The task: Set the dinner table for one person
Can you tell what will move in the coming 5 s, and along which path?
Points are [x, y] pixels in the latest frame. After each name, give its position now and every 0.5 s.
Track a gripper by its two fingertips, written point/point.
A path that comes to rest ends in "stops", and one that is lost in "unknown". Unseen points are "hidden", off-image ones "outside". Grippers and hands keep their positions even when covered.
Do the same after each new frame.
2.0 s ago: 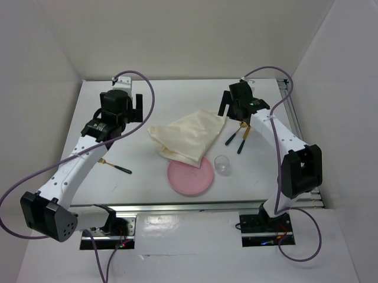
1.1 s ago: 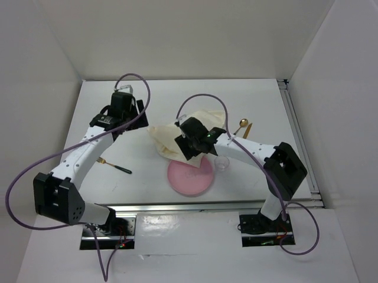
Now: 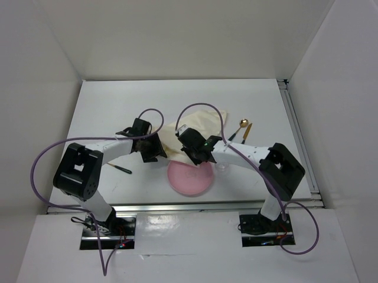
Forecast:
cream cloth placemat: [188, 136] [189, 134] [188, 124] [179, 103] [172, 94] [177, 79] [183, 105] [189, 120] [189, 120] [178, 120] [178, 123]
robot's left gripper: [157, 160]/[166, 156] [164, 151]/[165, 150] [162, 126]/[162, 126] [149, 99]/[149, 99] [129, 73]/[129, 73] [132, 61]/[132, 61] [116, 108]/[127, 98] [150, 121]/[153, 120] [150, 134]/[150, 134] [140, 133]/[140, 133] [140, 137]/[140, 137]
robot's right gripper: [197, 158]/[197, 158] [196, 153]/[196, 153] [198, 122]/[198, 122] [204, 87]/[204, 87] [221, 66]/[221, 66] [230, 60]/[230, 60] [225, 109]/[241, 108] [223, 118]/[223, 118] [217, 138]/[217, 138] [207, 140]/[207, 140] [215, 143]/[215, 143]

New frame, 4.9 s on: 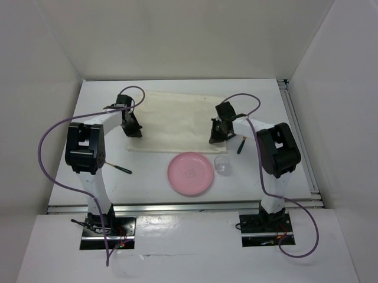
cream cloth placemat: [178, 123] [178, 124] [178, 124] [178, 124] [180, 125] [182, 128] stops
clear glass: [222, 165] [222, 165] [222, 165] [222, 165] [222, 151] [220, 119] [217, 108] [216, 104] stops
robot's left gripper: [140, 136]/[140, 136] [139, 139]/[140, 139] [146, 127]/[150, 125] [162, 135]/[165, 134] [177, 136]/[179, 136] [182, 139]/[184, 139] [176, 139]/[180, 139] [147, 138]/[165, 133] [116, 163]/[131, 151] [113, 176]/[123, 163] [118, 168]/[119, 166]
robot's right gripper: [212, 142]/[212, 142] [219, 140]/[223, 141] [226, 143]/[242, 148] [221, 162]/[234, 167] [229, 163]/[229, 163] [227, 117]/[227, 117] [223, 108]/[223, 108] [221, 105]/[223, 106] [214, 98]/[230, 104] [216, 86]/[233, 92] [223, 93]/[240, 99]

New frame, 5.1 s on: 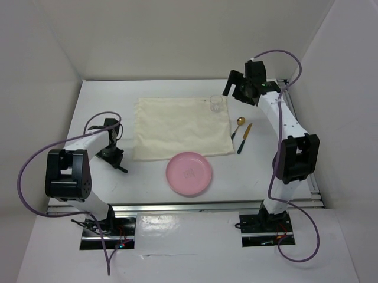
pink plate: [189, 173] [189, 173] [189, 173] [189, 173] [191, 162] [185, 128] stops
gold fork with dark handle: [110, 162] [136, 143] [151, 133] stops
gold knife with dark handle: [245, 139] [245, 139] hidden [245, 139] [245, 139] [245, 139] [245, 139] [245, 139] [245, 139] [245, 139] [236, 124]
robot's left gripper: [116, 167]/[117, 165] [143, 131]/[145, 130] [150, 138]/[152, 138] [144, 139]/[157, 139] [138, 119]/[154, 118] [130, 114]/[148, 111] [131, 124]/[148, 121] [132, 126]/[149, 124] [133, 126]/[150, 124] [134, 131]/[151, 129] [141, 124]/[157, 122]
robot's right gripper: [224, 94]/[241, 100] [225, 110]/[243, 116] [213, 161]/[228, 167] [204, 174]/[214, 176] [213, 166]/[213, 166] [205, 128]/[205, 128] [198, 129]/[208, 132] [230, 125]/[242, 131] [241, 146]/[248, 150] [241, 147]/[244, 148] [235, 134]/[237, 134]

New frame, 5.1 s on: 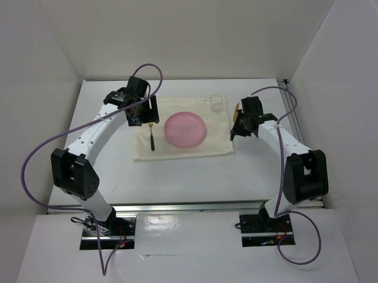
gold knife with dark handle: [234, 121] [217, 134] stops
gold spoon with dark handle: hidden hidden [237, 130] [237, 130] [237, 130] [238, 130] [239, 130] [241, 131] [227, 121] [224, 132] [224, 133]
robot's right gripper: [233, 132]/[234, 133] [216, 142]/[218, 143] [227, 129]/[234, 131] [233, 135]/[238, 138] [236, 134]/[238, 136] [237, 132]/[244, 135] [233, 133]/[241, 137] [241, 137]/[241, 137] [226, 126]/[228, 126] [224, 140]/[226, 140] [228, 118]/[246, 123]

